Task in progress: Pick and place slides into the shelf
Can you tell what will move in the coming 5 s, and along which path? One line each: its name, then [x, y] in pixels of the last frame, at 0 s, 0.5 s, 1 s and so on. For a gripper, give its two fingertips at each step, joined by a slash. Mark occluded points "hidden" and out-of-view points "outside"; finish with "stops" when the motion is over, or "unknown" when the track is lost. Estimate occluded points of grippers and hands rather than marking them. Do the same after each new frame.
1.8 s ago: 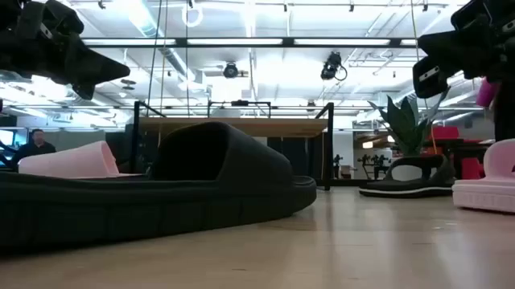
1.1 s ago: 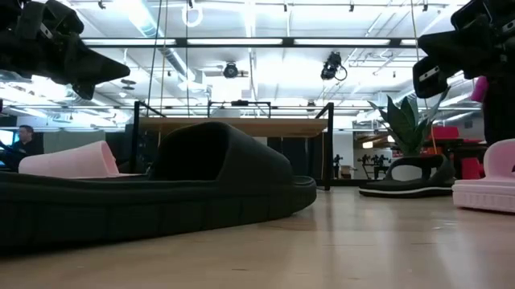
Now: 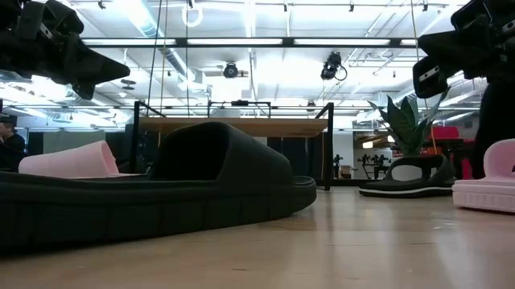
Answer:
robot's left gripper: [129, 73]/[127, 71] [128, 73]/[128, 71] [129, 67]/[129, 67] [129, 67]/[129, 66] [130, 62]/[129, 61] outside [156, 6]/outside [183, 50]/[182, 46] stops
robot's right gripper: [419, 40]/[417, 41] [419, 40]/[417, 41] [419, 40]/[417, 41] [419, 40]/[417, 41] [419, 40]/[417, 41] [419, 40]/[417, 41] [419, 40]/[417, 41] [419, 40]/[417, 41] [419, 36]/[417, 37] outside outside

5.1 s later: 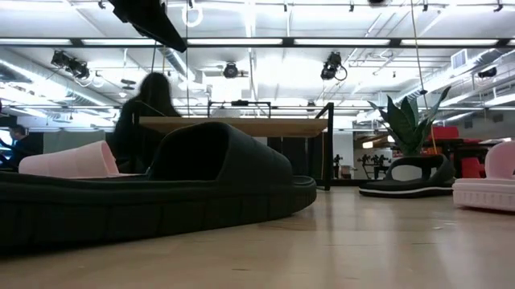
pink slide: [494, 178] [494, 178] [494, 178] [494, 178] [494, 178] [494, 178] [494, 178] [493, 174] [491, 167] [501, 151] [396, 48]
robot's left gripper: [184, 50]/[183, 47] [184, 50]/[182, 48] [184, 50]/[182, 48] [183, 50]/[182, 48] [183, 50]/[182, 48] [184, 50]/[183, 48] [184, 50]/[182, 48] [184, 50]/[183, 48] [184, 50]/[183, 48] [184, 50]/[183, 48] [190, 41]/[190, 39]
robot's right gripper: outside [368, 48]/[367, 51] [470, 106]/[469, 112] [497, 122]/[495, 125] outside outside/[513, 136] outside outside outside outside [389, 27]/[390, 28]

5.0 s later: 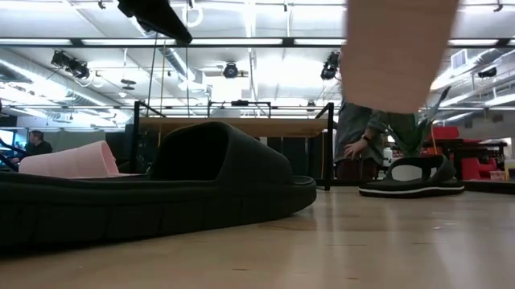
pink slide: [396, 48] [307, 58] [300, 88] [307, 102] [304, 110] stops
robot's left gripper: [190, 41]/[190, 39] [199, 30]/[199, 28] [201, 27]/[201, 25] [201, 27]/[201, 25] [201, 27]/[201, 25] [197, 32]/[197, 30] [178, 44]/[177, 41] [120, 86]/[106, 81] [40, 122]/[17, 123] [12, 123]/[1, 124] outside
robot's right gripper: [389, 27]/[390, 28] [308, 42]/[309, 42] [299, 75]/[299, 75] [300, 90]/[300, 90] [299, 92]/[300, 89] [278, 79]/[280, 80] [268, 8]/[264, 17] [261, 27]/[259, 32] [263, 46]/[262, 50] [193, 43]/[195, 52] [139, 82]/[143, 90]

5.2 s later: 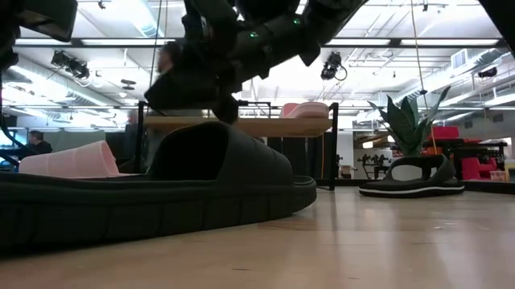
pink slide: [113, 173] [113, 173] [113, 173] [113, 173] [112, 173] [111, 172] [121, 151] hidden hidden hidden hidden
robot's left gripper: outside [16, 123]/[12, 121] [17, 123]/[12, 121] [17, 123]/[13, 121] [19, 124]/[15, 122] [21, 124]/[17, 122] [24, 120]/[21, 118] [26, 119]/[21, 117] [109, 116]/[97, 115] [194, 136]/[191, 148] [198, 156]/[197, 173]
robot's right gripper: [147, 95]/[151, 103] [206, 155]/[213, 157] [207, 160]/[213, 164] [206, 159]/[212, 162] [201, 175]/[208, 178] [201, 175]/[201, 175] [220, 56]/[220, 56] [241, 50]/[241, 50] [250, 100]/[251, 101] [267, 115]/[268, 117] [268, 118]/[269, 120]

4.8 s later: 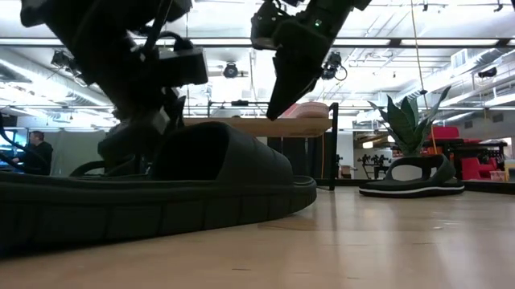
pink slide: hidden hidden hidden [221, 131] [209, 75] [197, 20] [205, 14] [229, 6] [233, 6] [267, 49] [262, 73]
robot's left gripper: [195, 155]/[192, 170] [203, 159]/[204, 174] [214, 160]/[214, 162] [194, 100]/[194, 100] [146, 26]/[146, 26] outside outside outside outside outside outside
robot's right gripper: [268, 117]/[269, 118] [267, 118]/[268, 119] [267, 118]/[268, 119] [269, 119]/[271, 120] [257, 74]/[257, 78] [238, 15]/[234, 15] outside outside outside [256, 30]/[256, 29] [264, 58]/[264, 57]

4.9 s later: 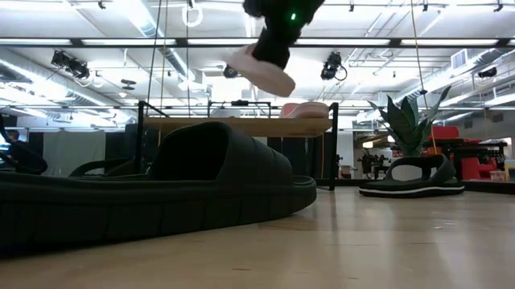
pink slide: [261, 69] [269, 91] [270, 99] [269, 101] [269, 102] [269, 101] [267, 106] stops
robot's left gripper: outside outside [196, 2]/[200, 4] [197, 2]/[200, 3] [197, 2]/[200, 3] [196, 2]/[200, 3] [197, 2]/[200, 3] [197, 4]/[200, 4] [175, 40]/[157, 36] [199, 96]/[162, 108] [217, 121]/[189, 136]
robot's right gripper: [262, 55]/[263, 55] [272, 78]/[273, 78] [272, 91]/[273, 90] [271, 93]/[274, 89] [269, 93]/[273, 90] [266, 91]/[270, 88] [261, 93]/[266, 92] [261, 56]/[266, 58] [334, 16]/[333, 25] [365, 43]/[365, 51] [358, 36]/[358, 45]

